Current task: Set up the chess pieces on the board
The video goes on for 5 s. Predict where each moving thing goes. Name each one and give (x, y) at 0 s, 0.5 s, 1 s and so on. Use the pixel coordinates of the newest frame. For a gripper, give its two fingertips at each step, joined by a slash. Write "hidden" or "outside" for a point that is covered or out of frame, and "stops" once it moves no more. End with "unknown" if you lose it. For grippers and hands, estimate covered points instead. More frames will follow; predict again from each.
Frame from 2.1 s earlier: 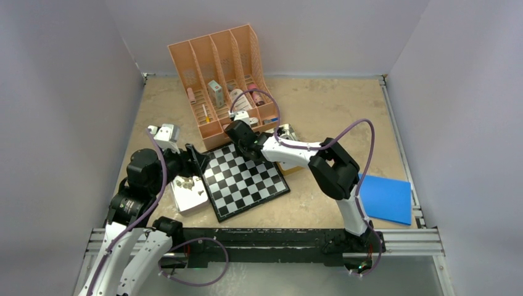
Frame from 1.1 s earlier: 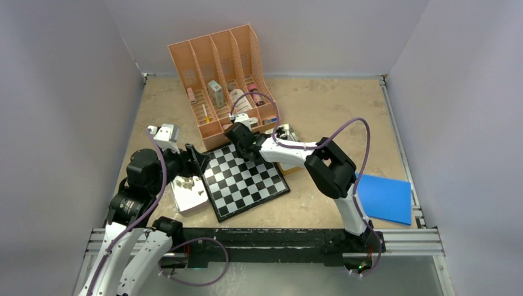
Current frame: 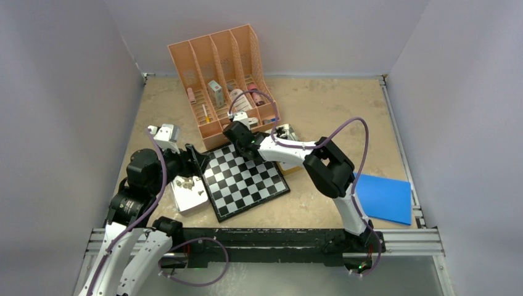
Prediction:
black chess piece: hidden hidden hidden (281, 154) (281, 154) (281, 154) hidden hidden (247, 147) stops
robot's left gripper: (194, 152)/(211, 155) (194, 152)/(211, 155) (194, 152)/(211, 155) (194, 152)/(211, 155) (194, 152)/(211, 155) (194, 152)/(211, 155) (203, 155)/(216, 157) (224, 148)/(232, 148) (239, 143)/(244, 143) (243, 142)/(247, 142) (245, 143)/(248, 143)
robot's right gripper: (242, 147)/(244, 147) (241, 145)/(245, 144) (256, 127)/(260, 126) (283, 134)/(287, 134) (281, 143)/(286, 143) (282, 146)/(285, 146) (282, 132)/(285, 132) (254, 143)/(257, 142) (247, 146)/(248, 145) stops

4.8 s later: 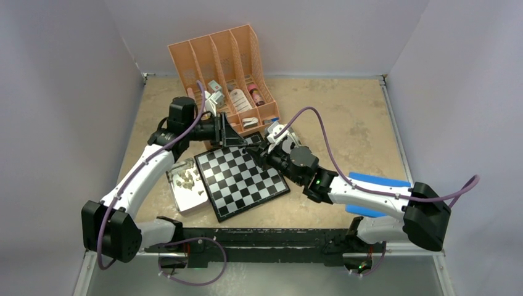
black chess piece: (246, 146) (247, 147) (248, 148) (240, 145) (238, 150) (236, 154) (233, 154) (222, 157) (216, 162) stops
robot's left gripper: (244, 143)/(247, 142) (246, 145)/(248, 144) (247, 147)/(248, 146) (238, 140)/(240, 140) (233, 146)/(235, 146) (235, 146)/(237, 146) (231, 144)/(233, 144) (216, 145)/(218, 145) (211, 154)/(212, 154) (212, 154)/(214, 153) (213, 157)/(216, 156)
robot's right gripper: (246, 147)/(247, 145) (245, 148)/(247, 146) (245, 150)/(250, 145) (248, 152)/(271, 142) (258, 152)/(280, 145) stops

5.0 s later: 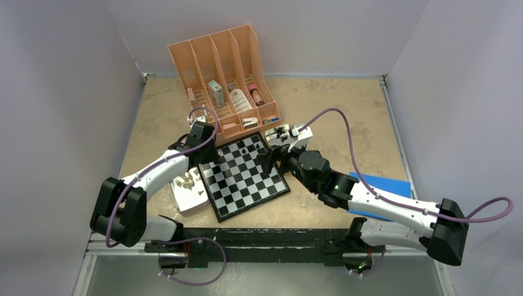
black chess piece: (218, 163) (218, 162) (218, 158) (218, 154) (220, 154) (222, 156) (223, 154) (225, 149) (231, 148) stops
robot's left gripper: (212, 157)/(217, 156) (212, 157)/(217, 156) (214, 157)/(216, 156) (215, 147)/(218, 147) (216, 149)/(219, 149) (218, 150)/(222, 150) (219, 150)/(222, 149) (223, 143)/(225, 143) (232, 143)/(234, 143) stops

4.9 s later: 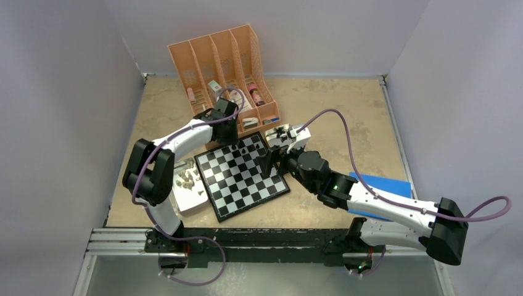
robot's left gripper: (232, 143)/(236, 143) (226, 129)/(237, 128) (212, 143)/(228, 146) (209, 147)/(225, 151) stops
robot's right gripper: (257, 157)/(278, 149) (256, 156)/(278, 149) (274, 133)/(287, 133) (279, 129)/(286, 132) (281, 134)/(286, 137) (283, 134)/(288, 137) (287, 136)/(294, 137) (283, 145)/(287, 145) (283, 148)/(286, 148) stops

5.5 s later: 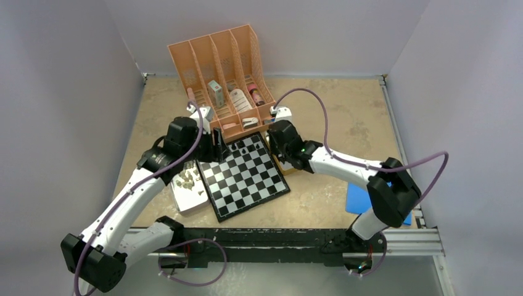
robot's left gripper: (218, 151)/(230, 152) (236, 148)/(243, 148) (246, 149)/(251, 149) (225, 144)/(233, 145) (193, 149)/(204, 150) (189, 149)/(200, 150) stops
robot's right gripper: (271, 142)/(272, 141) (259, 150)/(261, 149) (254, 153)/(256, 152) (243, 161)/(245, 160) (227, 158)/(229, 156) (216, 154)/(219, 152) (217, 156)/(220, 153) (219, 159)/(224, 156) (223, 159)/(228, 157) stops

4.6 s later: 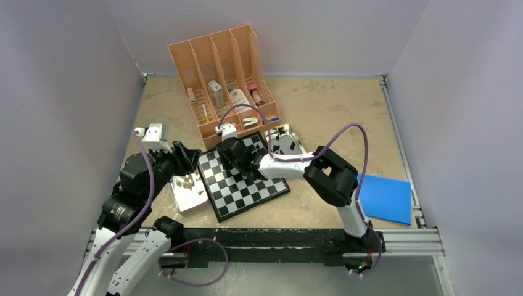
robot's right gripper: (222, 158)/(228, 155) (225, 158)/(227, 157) (228, 144)/(230, 143) (254, 125)/(256, 125) (255, 134)/(257, 133) (255, 135)/(257, 135) (253, 136)/(257, 135) (251, 134)/(257, 133) (257, 121)/(264, 120) (271, 126)/(277, 127) (277, 133)/(282, 134)

